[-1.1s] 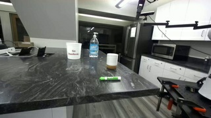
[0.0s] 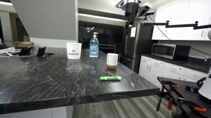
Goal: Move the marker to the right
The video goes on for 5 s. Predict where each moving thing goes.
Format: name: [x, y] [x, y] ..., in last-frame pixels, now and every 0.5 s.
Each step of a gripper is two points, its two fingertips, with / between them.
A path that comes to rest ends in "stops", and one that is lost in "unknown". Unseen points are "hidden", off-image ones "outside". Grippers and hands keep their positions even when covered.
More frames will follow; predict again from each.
green and white marker: [110, 78] [110, 78] [110, 78] [110, 78] [110, 78] [110, 78] [109, 77] [106, 75] [101, 74] [96, 73] [94, 72]
gripper: [126, 34]/[129, 32] [119, 49]/[123, 49] [120, 59]/[127, 62] [120, 69]/[128, 73] [118, 76]/[125, 82] [114, 75]/[118, 80] [115, 78]/[116, 79] [110, 73]/[111, 74] [105, 67]/[105, 68] [100, 69]/[100, 69] [98, 66]/[99, 69]

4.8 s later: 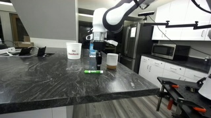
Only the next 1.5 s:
gripper: [98, 68]/[98, 70] [104, 59]/[106, 61] [116, 46]/[120, 46] [118, 40]/[123, 40]

